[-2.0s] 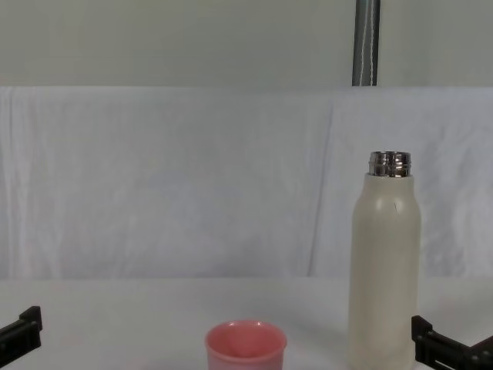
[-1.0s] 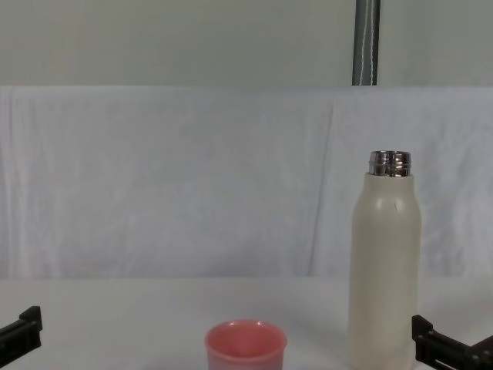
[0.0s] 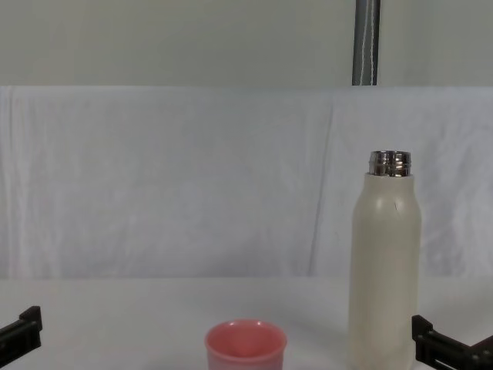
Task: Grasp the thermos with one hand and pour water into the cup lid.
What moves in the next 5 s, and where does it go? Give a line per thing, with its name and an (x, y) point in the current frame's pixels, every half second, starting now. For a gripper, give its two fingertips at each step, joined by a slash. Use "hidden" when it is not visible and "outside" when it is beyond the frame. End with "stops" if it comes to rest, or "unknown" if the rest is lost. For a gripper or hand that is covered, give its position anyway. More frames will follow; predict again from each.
robot's right gripper: (414, 316)/outside (414, 316)/outside (414, 316)/outside (414, 316)/outside (406, 290)/(480, 284) (402, 284)/(470, 280) (388, 299)/(452, 295) (376, 288)/(438, 285) (361, 272)/(420, 271) (355, 270)/(413, 270) (346, 272)/(403, 272)

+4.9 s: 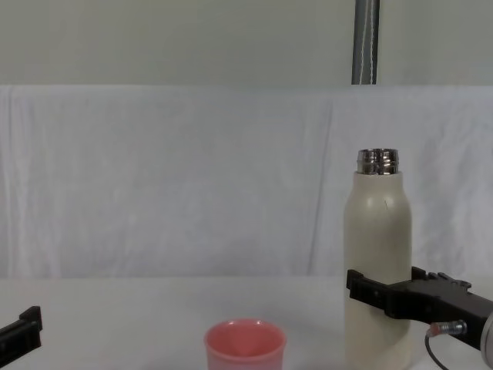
cream thermos bottle: (377, 267) (379, 267) (380, 267) (381, 267) (382, 267) (382, 267) (390, 255) (398, 240) (407, 225) (403, 240) (398, 260)
robot's right gripper: (348, 271)/(404, 271) (340, 272)/(396, 272) (340, 272)/(395, 271) (339, 274)/(394, 273) (341, 274)/(394, 273) (341, 273)/(394, 272) (342, 269)/(395, 269) (348, 245)/(402, 240) (367, 243)/(422, 221) (367, 259)/(418, 218) (360, 289)/(405, 235)

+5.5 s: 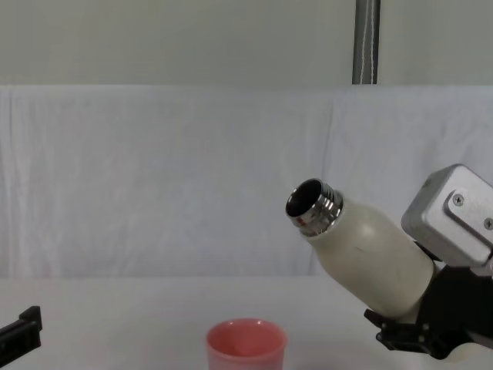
cream thermos bottle: (393, 279) (397, 294) (394, 302) (391, 300) (388, 295) (386, 290) (378, 282) (370, 278) (364, 279) stops
robot's right gripper: (366, 309)/(406, 248) (372, 322)/(410, 259) (372, 326)/(405, 259) (373, 331)/(400, 261) (375, 328)/(397, 258) (374, 321)/(392, 250) (369, 310)/(385, 240) (363, 303)/(377, 234) (357, 304)/(370, 235) stops

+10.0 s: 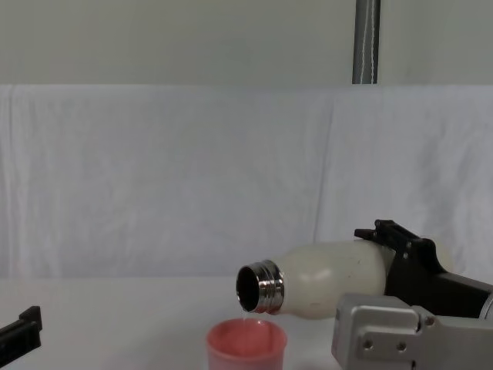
cream thermos bottle: (350, 277) (348, 280) (349, 282) (348, 283) (348, 282) (352, 278) (357, 273) (368, 258) (388, 230) (404, 234) (415, 251)
robot's right gripper: (346, 302)/(357, 233) (344, 305)/(355, 235) (345, 307)/(355, 237) (345, 307)/(355, 238) (344, 307)/(354, 238) (344, 304)/(354, 236) (341, 300)/(356, 231) (344, 286)/(376, 224) (355, 257)/(405, 216) (364, 254)/(419, 233) (373, 260)/(427, 251)

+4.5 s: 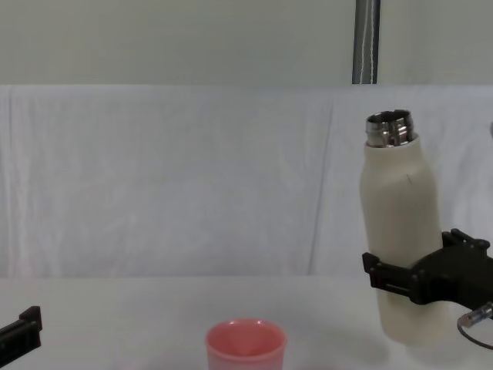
cream thermos bottle: (404, 234) (415, 251) (422, 257) (422, 259) (408, 259) (399, 260) (395, 262) (395, 264) stops
robot's right gripper: (364, 254)/(419, 233) (373, 260)/(427, 251) (380, 266)/(434, 261) (380, 267)/(433, 262) (367, 266)/(419, 262) (358, 267)/(409, 262) (356, 269)/(407, 264) stops

